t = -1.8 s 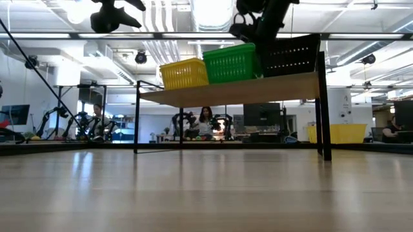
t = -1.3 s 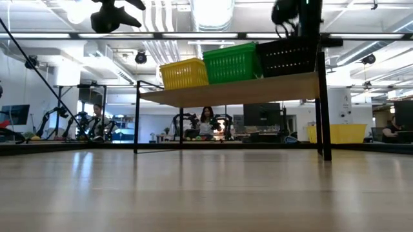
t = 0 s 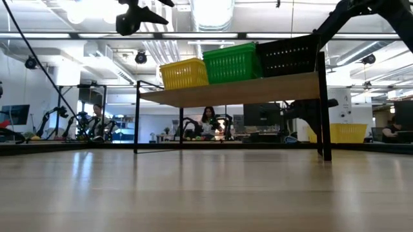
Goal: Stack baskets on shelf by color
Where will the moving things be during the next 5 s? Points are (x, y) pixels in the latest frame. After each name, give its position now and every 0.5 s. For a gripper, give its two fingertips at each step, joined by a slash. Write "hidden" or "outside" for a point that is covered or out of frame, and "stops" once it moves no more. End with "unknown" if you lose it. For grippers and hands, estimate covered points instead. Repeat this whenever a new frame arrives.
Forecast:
yellow plastic basket: (336, 134) (296, 80) (229, 30) (192, 39) (190, 46) (188, 62) (188, 70) stops
robot's left gripper: (167, 23)/(171, 9) (162, 10)/outside outside outside outside (145, 4)/outside (145, 4)/outside (151, 37)/(156, 28) (154, 67)/(155, 67) (159, 65)/(159, 65) (159, 52)/(159, 52)
robot's right gripper: (313, 133)/(313, 132) (289, 89)/(289, 89) (225, 14)/(225, 14) (196, 36)/(196, 36) (199, 56)/(199, 56) (206, 62)/(206, 62) (212, 57)/(207, 55) (245, 13)/(247, 16) outside outside (313, 7)/(314, 8)

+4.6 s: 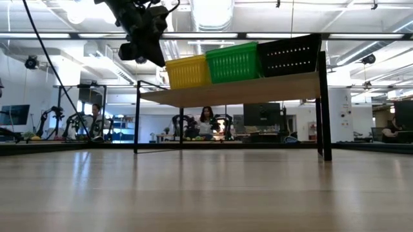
yellow plastic basket: (191, 71) (191, 71) (190, 71) (190, 71) (190, 71) (190, 71) (190, 71) (189, 71) (186, 73) (183, 73) (181, 73)
yellow plastic basket: (191, 75) (191, 75) (190, 75) (190, 75) (190, 75) (190, 75) (190, 75) (189, 75) (186, 76) (183, 77) (181, 77)
stack of green baskets: (234, 64) (234, 64) (234, 64) (234, 64) (234, 64) (234, 64) (233, 64) (232, 64) (229, 66) (225, 67) (223, 66)
black perforated basket: (289, 57) (289, 57) (289, 57) (289, 57) (289, 57) (289, 57) (289, 57) (286, 57) (282, 59) (277, 61) (276, 60)
wooden shelf with black legs: (234, 98) (234, 98) (234, 98) (234, 98) (234, 98) (234, 98) (233, 98) (232, 98) (229, 98) (224, 99) (223, 99)
robot's left gripper: (161, 65)/(161, 64) (158, 49)/(158, 49) (145, 18)/(145, 18) outside outside outside outside outside outside outside outside
robot's right gripper: outside (317, 20)/(318, 20) outside outside outside (367, 34)/(367, 34) (322, 74)/(322, 74) (312, 95)/(312, 95) (306, 103)/(306, 103) (298, 103)/(298, 103) (302, 95)/(302, 95)

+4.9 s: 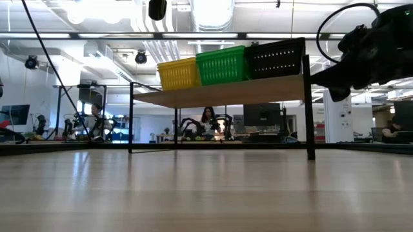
robot's left gripper: outside outside outside outside outside (117, 40)/(117, 40) (105, 45)/(105, 45) (106, 66)/(106, 66) (107, 71)/(107, 71) (108, 77)/(108, 77) (108, 83)/(108, 83)
robot's right gripper: (300, 99)/(300, 99) (311, 80)/(311, 80) (323, 67)/(323, 67) (323, 71)/(323, 71) stops

